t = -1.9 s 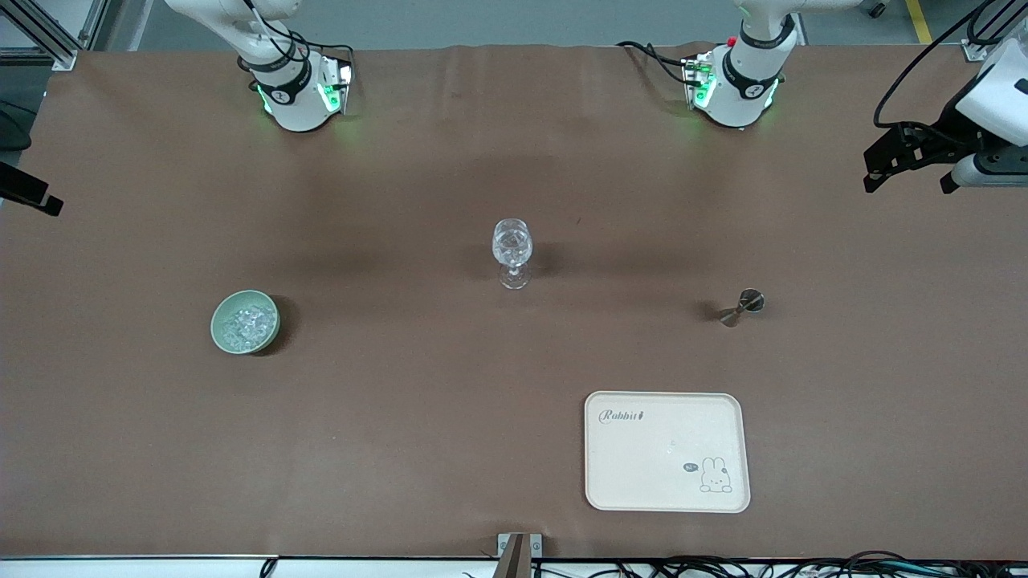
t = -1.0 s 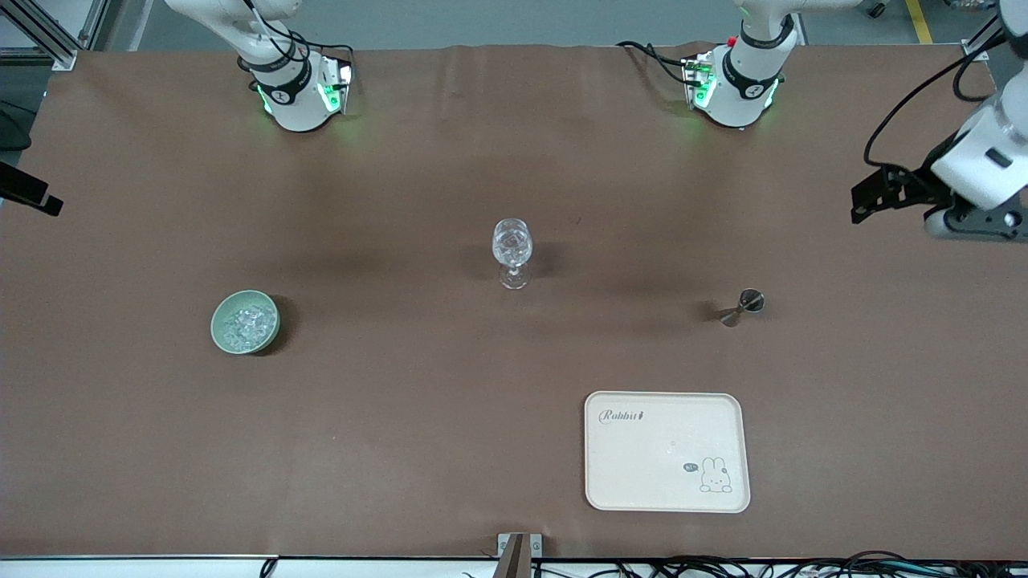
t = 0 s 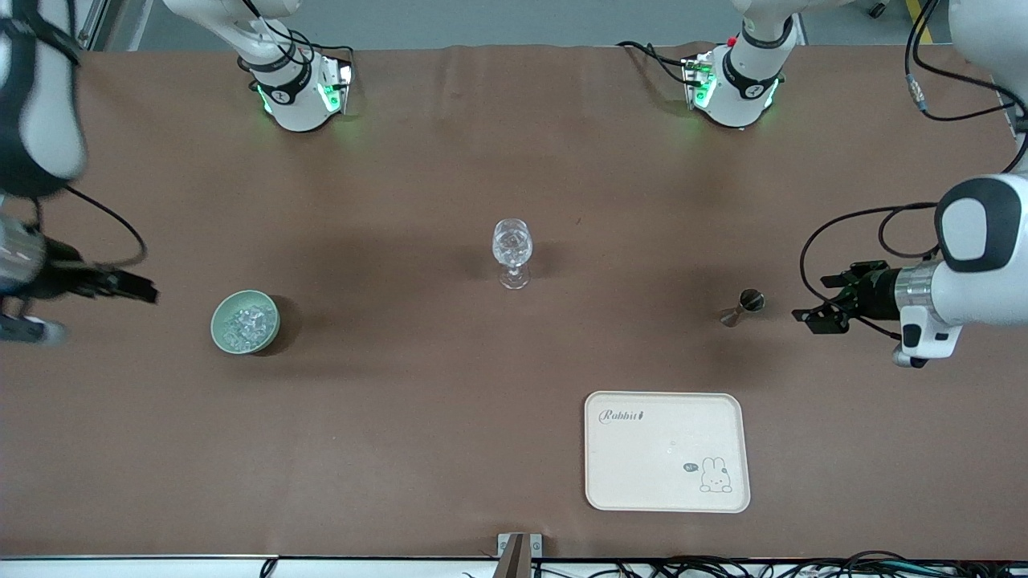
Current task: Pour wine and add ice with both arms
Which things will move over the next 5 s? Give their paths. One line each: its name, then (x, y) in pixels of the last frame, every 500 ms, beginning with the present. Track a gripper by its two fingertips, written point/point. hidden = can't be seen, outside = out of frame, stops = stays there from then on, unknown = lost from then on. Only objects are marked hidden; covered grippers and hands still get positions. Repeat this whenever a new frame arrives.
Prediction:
metal jigger: (742, 307) (742, 307) (742, 307) (742, 307) (742, 307) (742, 307) (739, 310) (727, 312) (694, 315) (645, 300) (583, 274)
robot's left gripper: (796, 314)/(823, 283) (782, 334)/(791, 300) (758, 337)/(763, 304) (745, 331)/(751, 302) (736, 327)/(742, 301) (734, 322)/(738, 304) (732, 319)/(735, 307) (720, 319)/(723, 310) (689, 323)/(692, 313) (646, 309)/(649, 299) (577, 285)/(581, 274)
robot's right gripper: (95, 290)/(151, 296) (183, 328)/(228, 332) (210, 322)/(246, 326) (230, 321)/(254, 324) (231, 320)/(254, 323) (233, 322)/(254, 324) (234, 322)/(254, 324) stops

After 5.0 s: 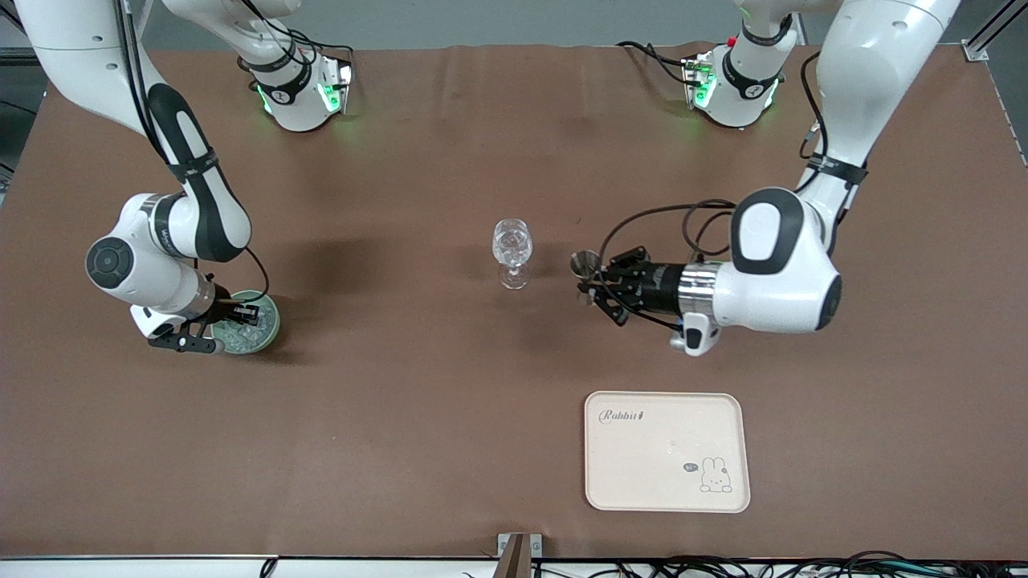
metal jigger: (585, 276) (565, 245) (548, 235) (545, 232) (545, 234) (546, 237) stops
robot's left gripper: (582, 288)/(586, 278) (564, 256)/(569, 246) (552, 249)/(557, 238) (543, 238)/(548, 228) (547, 242)/(551, 232) (546, 242)/(550, 232) (545, 243)/(549, 233) stops
robot's right gripper: (242, 320)/(253, 321) (233, 319)/(244, 320) (157, 305)/(170, 308) (45, 224)/(61, 227) (37, 202)/(54, 205) stops

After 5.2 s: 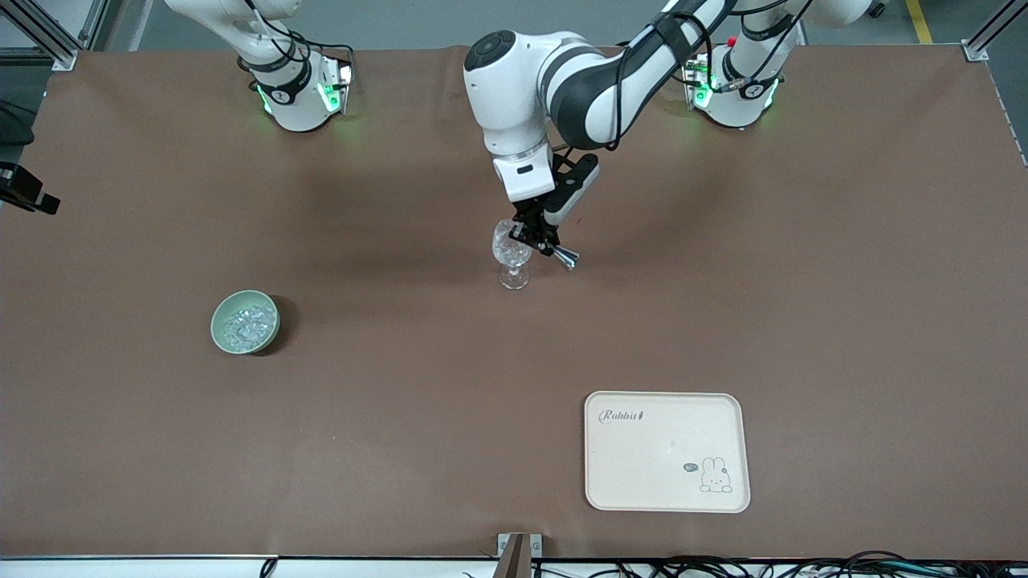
metal jigger: (546, 247) (586, 277) (643, 326) (678, 379) (701, 407) (707, 419) stops
robot's left gripper: (546, 252)/(552, 244) (581, 282)/(584, 271) (640, 349)/(641, 337) (674, 402)/(672, 390) (697, 417)/(694, 405) (702, 433)/(698, 422) (697, 434)/(691, 419) (741, 445)/(729, 400) (784, 400)/(805, 363) (838, 375)/(883, 351) (872, 297)/(936, 286)
robot's right gripper: (40, 206)/(57, 208) (62, 207)/(78, 209) (248, 192)/(264, 196) (414, 228)/(428, 233) (490, 225)/(503, 230) (504, 224)/(516, 229) (504, 221)/(516, 226) (504, 222)/(516, 228) (504, 223)/(516, 229) (492, 215)/(530, 232) (438, 230)/(488, 249)

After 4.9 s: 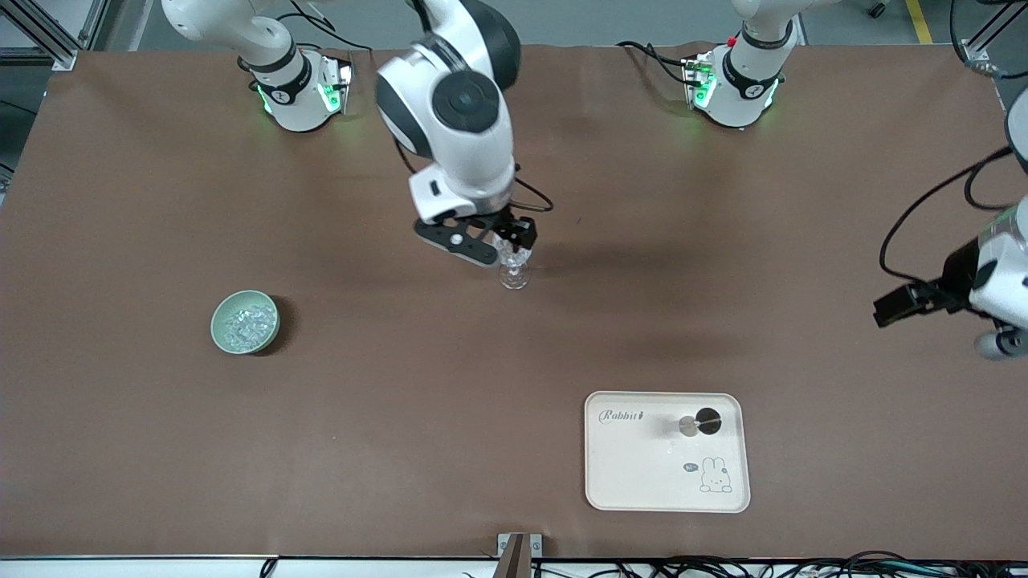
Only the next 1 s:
robot's left gripper: (878, 320)/(941, 308) (859, 224)/(923, 215) (851, 197)/(916, 192)
robot's right gripper: (465, 227)/(513, 247) (278, 232)/(337, 251) (74, 210)/(136, 231)

